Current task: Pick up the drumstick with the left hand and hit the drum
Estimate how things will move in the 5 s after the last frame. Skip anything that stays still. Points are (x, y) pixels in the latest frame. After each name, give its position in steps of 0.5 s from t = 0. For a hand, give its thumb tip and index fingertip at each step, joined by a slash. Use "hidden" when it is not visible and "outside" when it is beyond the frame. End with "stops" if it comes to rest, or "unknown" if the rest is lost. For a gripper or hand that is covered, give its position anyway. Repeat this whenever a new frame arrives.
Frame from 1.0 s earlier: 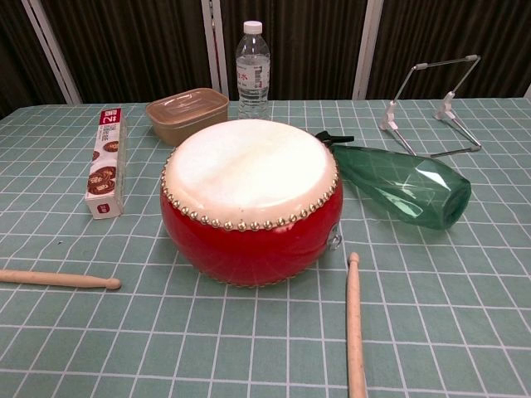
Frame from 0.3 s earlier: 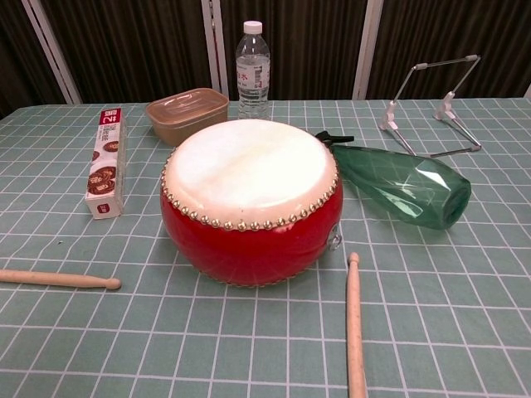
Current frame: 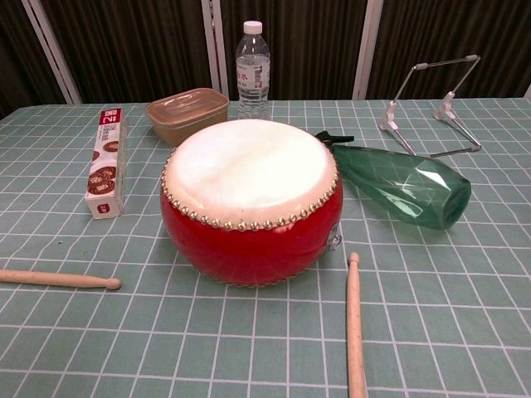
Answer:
wooden drumstick: (55, 279) (55, 279) (55, 279) (53, 286) (54, 282) (57, 268) (58, 260) (57, 265) (55, 274) (64, 252) (64, 173)
left robot hand: outside outside (0, 290)/(2, 262) (0, 289)/(4, 271) (1, 287)/(2, 269) (0, 281)/(6, 260) (0, 278)/(12, 257) (0, 285)/(2, 262) (0, 288)/(0, 264) (0, 258)/(0, 235) outside

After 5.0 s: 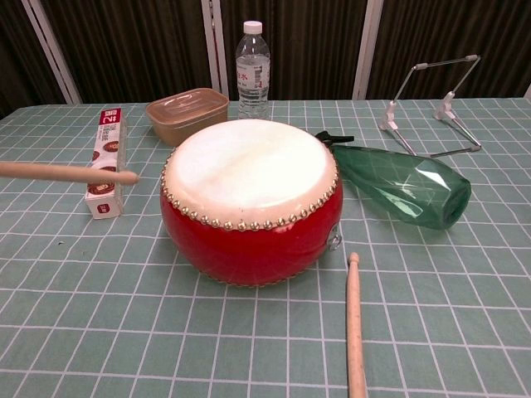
wooden drumstick: (64, 173) (80, 48) (177, 84) (160, 137) (202, 18) (199, 102) (155, 128) (86, 132) (41, 219) (59, 284) (55, 307)
left robot hand: outside outside (112, 99)/(117, 75) (113, 162)/(115, 141) (142, 47)/(131, 22) (138, 119)/(140, 97) (99, 140)/(102, 120) (56, 112)/(61, 89) outside outside outside

